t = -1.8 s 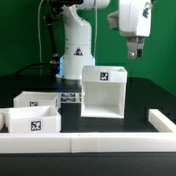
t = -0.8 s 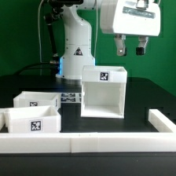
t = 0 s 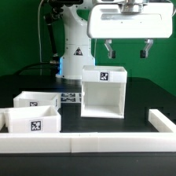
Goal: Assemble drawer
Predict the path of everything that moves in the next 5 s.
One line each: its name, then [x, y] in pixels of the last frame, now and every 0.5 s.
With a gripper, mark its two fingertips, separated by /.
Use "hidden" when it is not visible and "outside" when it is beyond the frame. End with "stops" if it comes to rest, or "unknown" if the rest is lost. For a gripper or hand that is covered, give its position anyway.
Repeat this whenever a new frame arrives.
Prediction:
white drawer housing: [104, 92] [104, 92] [104, 92] [104, 92] [105, 93] [107, 95] [109, 97] [115, 101] [118, 104] [121, 108] [121, 107]
gripper: [116, 57]/[141, 56] [112, 64]/[137, 63] [110, 70]/[135, 68] [111, 76]/[136, 74] [122, 76]/[125, 75] [123, 75]/[124, 75] [125, 77]/[127, 77] [136, 82]/[138, 82] [137, 83]/[139, 82] [144, 88]/[146, 88] [146, 87]/[148, 87]

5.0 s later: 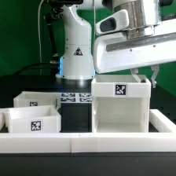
white drawer housing: [121, 107] [126, 106] [129, 106] [136, 107] [144, 109] stops
gripper: [146, 87]/[148, 87] [152, 88]/[154, 88] [149, 88]/[151, 88] [150, 89]/[151, 89] [154, 95]/[155, 95] [152, 95]/[154, 95] [149, 88]/[166, 87] [139, 78]/[165, 72] [129, 67]/[163, 59] [109, 66]/[143, 58] [66, 73]/[99, 68]

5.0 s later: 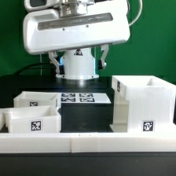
white drawer with knob: [33, 121] [33, 121] [33, 121] [33, 121] [33, 121] [33, 121] [33, 121] [33, 121] [34, 121] [40, 119] [45, 119]
gripper: [66, 73]/[99, 68] [58, 75]/[91, 70] [46, 82]/[77, 77] [41, 94]/[71, 89] [37, 103]/[66, 98] [37, 110]/[65, 105] [38, 120]/[65, 115] [43, 121]/[65, 118] [52, 120]/[55, 119] [53, 119]/[55, 119] [62, 116]/[64, 115]

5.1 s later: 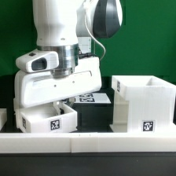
white drawer with knob: [46, 119] [55, 117] [62, 119] [69, 120] [79, 121] [90, 122] [97, 123] [100, 124] [100, 125] [102, 124] [104, 124]
gripper: [62, 116]/[64, 115] [62, 112]/[63, 112] [59, 114]/[60, 113] [60, 114]/[60, 114] [73, 117]/[73, 116] [76, 117]/[76, 116] [84, 118]/[83, 118] [86, 120]/[85, 119] [85, 121]/[85, 120] [88, 120]/[88, 119] [88, 121]/[88, 120]

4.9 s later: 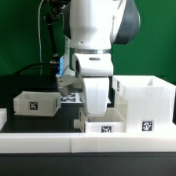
white drawer with knob: [103, 124] [109, 124] [114, 124] [114, 124] [113, 124] [113, 124] [113, 124] [113, 124] [115, 124] [122, 123] [134, 123]
gripper: [89, 121]/[88, 120] [92, 121]/[92, 120] [99, 121]/[98, 120] [99, 122]/[98, 120] [97, 117]/[94, 109] [88, 108]/[84, 99] [78, 114]/[73, 103] [73, 122]/[69, 109] [93, 127]/[88, 113] [96, 128]/[91, 113] [114, 127]/[109, 112]

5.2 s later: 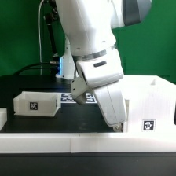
gripper: [117, 127]/[111, 112] [92, 128]/[89, 113] [68, 112]/[69, 99] [56, 97]/[60, 87] [53, 98]/[63, 86] [37, 91]/[58, 83] [36, 91]/[60, 84] [39, 92]/[64, 87] [45, 99]/[68, 98] [51, 105]/[74, 103] [49, 107]/[67, 105]

